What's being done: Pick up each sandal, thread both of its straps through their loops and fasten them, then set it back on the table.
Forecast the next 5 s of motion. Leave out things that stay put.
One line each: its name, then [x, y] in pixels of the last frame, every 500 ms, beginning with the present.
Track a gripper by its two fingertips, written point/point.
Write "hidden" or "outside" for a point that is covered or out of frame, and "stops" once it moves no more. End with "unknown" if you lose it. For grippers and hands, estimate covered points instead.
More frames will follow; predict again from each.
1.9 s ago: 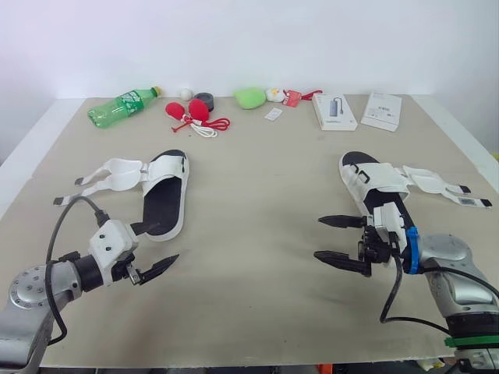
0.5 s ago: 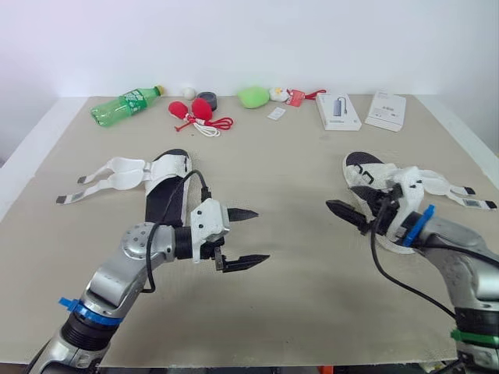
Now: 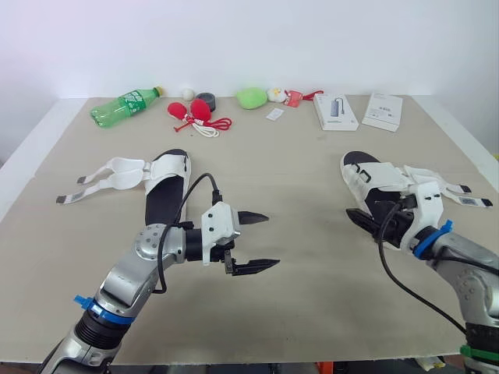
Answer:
white and black strap sandal: [385, 196] [385, 196] [371, 190] [279, 224] [273, 229] [268, 232] stops
left gripper: [270, 219]/[281, 260] [267, 217]/[279, 258] [257, 208]/[271, 248] [223, 208]/[235, 246] [218, 219]/[227, 251] [218, 232]/[223, 251] [224, 239]/[224, 245] [226, 239]/[225, 245] [228, 242]/[228, 246] stops
right gripper: [374, 203]/[346, 210] [366, 195]/[340, 199] [352, 187]/[346, 189] [284, 243]/[278, 252] [289, 239]/[285, 262] [279, 217]/[279, 236] [253, 183]/[258, 185] [242, 168]/[248, 175] [238, 161]/[242, 165] [240, 169]/[243, 171] [252, 213]/[252, 214]

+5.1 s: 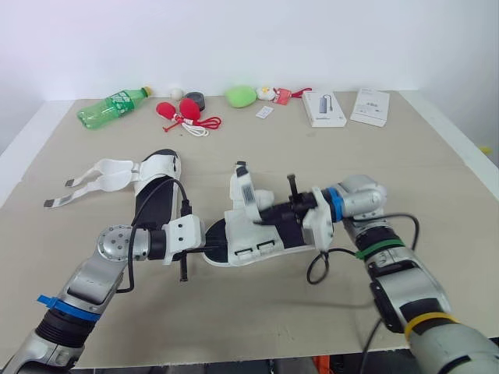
white and black strap sandal: [265, 230] [265, 230] [265, 230] [265, 230] [266, 229] [265, 227] [262, 225] [260, 222] [260, 219] [264, 219] [266, 221]
right gripper: [255, 221]/[253, 223] [260, 219]/[256, 202] [266, 216]/[259, 181] [281, 218]/[291, 227] [274, 245]/[282, 277] [259, 260]/[260, 285] [251, 256]/[250, 271] [242, 253]/[241, 258] [251, 220]/[250, 222] [258, 212]/[258, 214] [263, 219]/[263, 221]

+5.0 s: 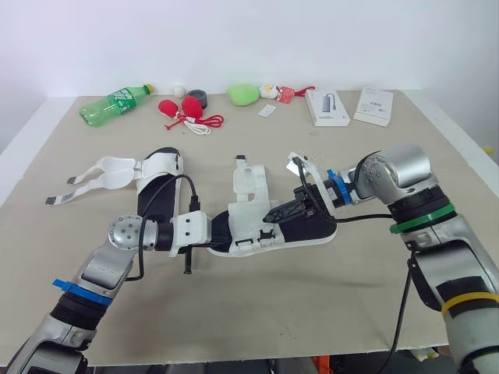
white and black strap sandal: [266, 221] [269, 223] [272, 226] [272, 226] [272, 226] [273, 227] [275, 229] [276, 228] [275, 223] [274, 219] [275, 219]
left gripper: [232, 238]/[231, 243] [232, 239]/[232, 244] [233, 238]/[232, 243] [233, 238]/[232, 243] [233, 238]/[232, 243] [234, 238]/[233, 243] [235, 238]/[235, 243] [236, 237]/[235, 242] [236, 233]/[235, 238] [236, 230]/[235, 234] [237, 229]/[236, 233]
right gripper: [263, 219]/[263, 221] [263, 221]/[263, 224] [262, 228]/[262, 230] [263, 231]/[264, 233] [263, 235]/[264, 237] [256, 212]/[257, 215] [262, 226]/[264, 229] [268, 237]/[269, 241] [265, 252]/[266, 256] [264, 252]/[265, 256] [268, 266]/[269, 269]

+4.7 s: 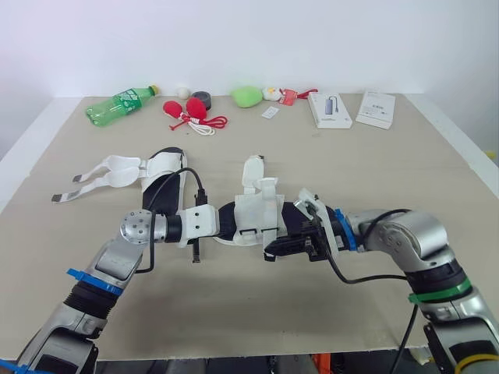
right gripper: [264, 249]/[265, 252] [271, 278]/[272, 281] [275, 296]/[275, 299] [296, 279]/[305, 312] [292, 274]/[289, 285] [281, 273]/[266, 257] [276, 273]/[264, 264] [266, 262]/[263, 258] [257, 213]/[257, 208] [257, 190]/[259, 186] [259, 187]/[261, 183]

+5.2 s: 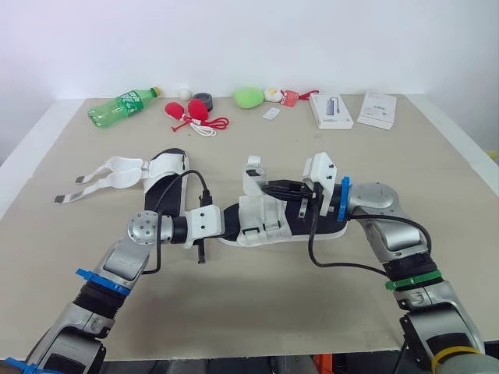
right gripper: [260, 189]/[262, 185] [265, 187]/[268, 181] [266, 186]/[277, 168] [263, 176]/[277, 148] [263, 185]/[269, 173] [265, 189]/[266, 186] [271, 186]/[272, 184] [272, 188]/[272, 186] [267, 192]/[267, 190] [262, 196]/[262, 194] [257, 198]/[256, 196]

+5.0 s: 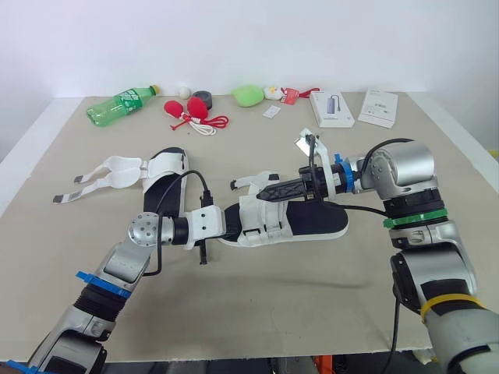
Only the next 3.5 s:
right gripper: [257, 198]/[256, 196] [250, 194]/[248, 192] [253, 186]/[249, 184] [249, 183]/[240, 179] [241, 181]/[232, 176] [235, 180]/[227, 175] [229, 174]/[225, 170] [230, 167]/[228, 165]

